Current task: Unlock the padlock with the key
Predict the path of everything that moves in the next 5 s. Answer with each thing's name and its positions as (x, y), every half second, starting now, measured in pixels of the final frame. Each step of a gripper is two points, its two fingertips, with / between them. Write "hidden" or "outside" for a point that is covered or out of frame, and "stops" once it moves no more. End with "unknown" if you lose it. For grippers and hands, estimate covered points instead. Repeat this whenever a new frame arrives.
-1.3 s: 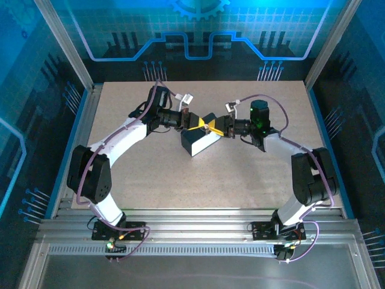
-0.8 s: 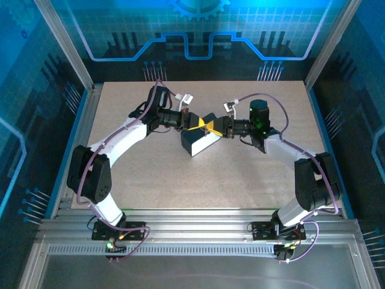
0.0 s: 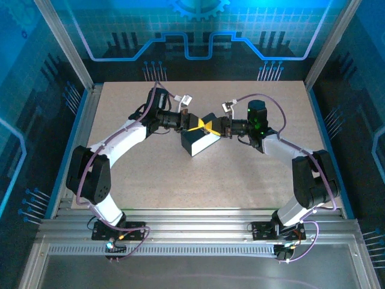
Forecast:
silver keys on ring: (205, 128) (211, 132) (217, 136) (223, 140) (222, 140) (222, 140) (220, 140) (218, 137) (216, 135) stops
robot's left gripper: (203, 125)/(203, 125) (201, 125)/(203, 124) (194, 114)/(198, 115) (209, 127)/(209, 137) (210, 126)/(208, 137) (206, 125)/(204, 135) (206, 128)/(205, 134) stops
robot's right gripper: (206, 127)/(206, 128) (206, 126)/(206, 126) (221, 134)/(221, 134) (225, 139)/(225, 139) (225, 140)/(225, 140) (224, 140)/(224, 140) (222, 139)/(222, 139) (220, 133)/(220, 133) (218, 134)/(218, 134) stops

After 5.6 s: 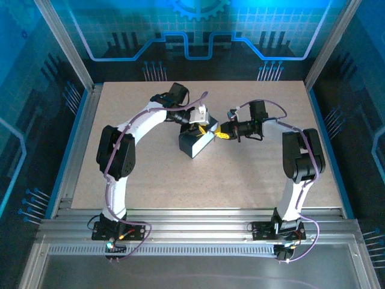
robot's right gripper: (215, 133)/(215, 133) (212, 133)/(212, 133) (212, 132)/(212, 132) (212, 131)/(212, 131) (211, 130)/(211, 130) (210, 128)/(210, 128) (208, 129)/(208, 129) (208, 127)/(208, 127) (206, 127)/(206, 127) (206, 127)/(207, 129) (208, 128)/(209, 131)

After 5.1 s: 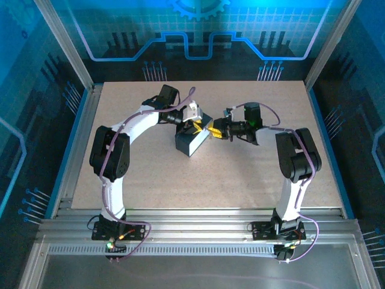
dark box with white side: (194, 134) (194, 134) (194, 134) (194, 134) (193, 134) (193, 134) (193, 134) (193, 135) (193, 140) (194, 148) (194, 148)
small black padlock: (199, 126) (199, 126) (199, 126) (199, 126) (198, 126) (198, 126) (198, 126) (198, 127) (199, 132) (199, 140) (200, 141)
silver keys on ring: (208, 131) (208, 131) (209, 131) (209, 131) (207, 129) (206, 129) (205, 129) (205, 130) (205, 135) (206, 144) (208, 144)
robot's left gripper: (200, 125)/(200, 129) (200, 125)/(200, 129) (200, 125)/(200, 129) (200, 125)/(200, 130) (199, 126)/(199, 130) (199, 125)/(199, 130) (199, 125)/(199, 129) (200, 126)/(200, 130) (199, 132)/(199, 135) (200, 139)/(199, 143) (201, 140)/(201, 143)
robot's right gripper: (208, 128)/(209, 131) (209, 126)/(210, 128) (210, 129)/(210, 129) (209, 128)/(209, 128) (209, 127)/(209, 127) (206, 126)/(206, 126) (203, 125)/(203, 125) (205, 125)/(206, 128) (220, 127)/(222, 128) (214, 142)/(216, 137) (210, 142)/(212, 138)

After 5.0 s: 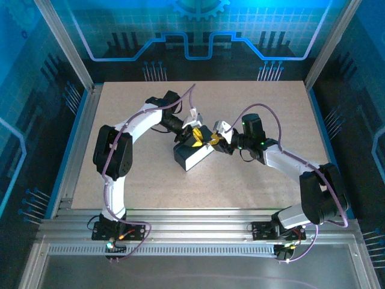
dark box with white side: (194, 148) (194, 148) (194, 148) (195, 149) (196, 150) (195, 152) (195, 155) (197, 158) stops
small black padlock: (200, 141) (201, 140) (201, 140) (202, 140) (202, 140) (201, 141) (201, 143) (204, 145) (206, 148) stops
silver keys on ring: (208, 144) (208, 144) (208, 144) (210, 143) (210, 144) (208, 146) (208, 147) (211, 148) (215, 151) stops
robot's left gripper: (201, 140)/(201, 143) (202, 140)/(202, 142) (202, 140)/(202, 142) (203, 139)/(203, 140) (203, 139)/(203, 140) (201, 140)/(201, 141) (201, 142)/(201, 143) (203, 143)/(204, 150) (197, 135)/(200, 144) (185, 136)/(192, 140) (180, 135)/(187, 138)
robot's right gripper: (210, 142)/(212, 138) (210, 142)/(212, 137) (210, 142)/(212, 138) (210, 146)/(212, 141) (209, 141)/(209, 141) (208, 143)/(208, 143) (208, 144)/(208, 144) (211, 145)/(211, 145) (213, 148)/(216, 149) (212, 144)/(217, 141) (205, 159)/(209, 150)

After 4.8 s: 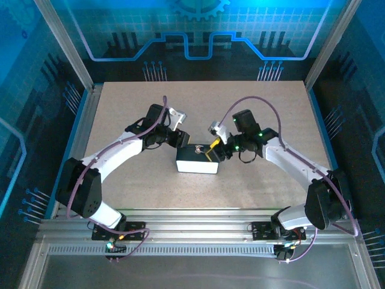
dark box with white side: (197, 158) (198, 157) (200, 156) (201, 156) (201, 156) (201, 156) (201, 156) (201, 156) (200, 155) (201, 154) (203, 152)
small black padlock: (206, 150) (206, 148) (207, 146) (208, 145) (208, 145) (208, 145) (208, 145) (207, 145) (207, 144) (209, 143) (211, 141)
silver keys on ring: (215, 154) (215, 151) (216, 148) (217, 147) (217, 147) (217, 147) (217, 147) (216, 145) hidden hidden hidden
robot's left gripper: (181, 135)/(188, 138) (180, 138)/(187, 140) (182, 138)/(189, 141) (192, 140)/(199, 141) (194, 140)/(202, 142) (187, 137)/(195, 139) (183, 139)/(191, 141) (181, 141)/(189, 142) (180, 139)/(188, 141) (182, 137)/(190, 138) (187, 132)/(195, 135)
robot's right gripper: (207, 154)/(211, 147) (206, 155)/(210, 145) (209, 146)/(213, 138) (212, 147)/(216, 140) (212, 148)/(216, 141) (213, 144)/(217, 133) (210, 145)/(211, 134) (209, 150)/(209, 141) (208, 146)/(208, 143) (210, 144)/(210, 143) (213, 143)/(213, 142)

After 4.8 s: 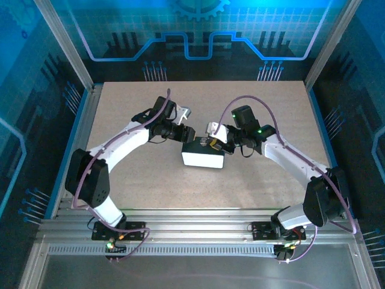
dark box with white side: (203, 152) (203, 151) (203, 150) (205, 145) (208, 135) (209, 131) (211, 127) stops
small black padlock: (211, 141) (211, 141) (211, 140) (212, 136) (215, 129) (216, 125) (216, 122) (225, 129) (243, 151) stops
robot's left gripper: (185, 134)/(194, 136) (192, 135)/(201, 137) (195, 137)/(204, 140) (187, 135)/(196, 137) (198, 140)/(205, 142) (200, 147)/(207, 148) (191, 137)/(199, 138) (181, 126)/(190, 125) (167, 120)/(178, 119) stops
robot's right gripper: (212, 143)/(212, 141) (213, 144)/(213, 143) (215, 141)/(216, 140) (218, 136)/(218, 135) (218, 129)/(219, 129) (218, 123)/(219, 123) (219, 116)/(220, 117) (236, 115)/(237, 115) (244, 151)/(250, 152) (221, 126)/(240, 128) (204, 127)/(224, 127)

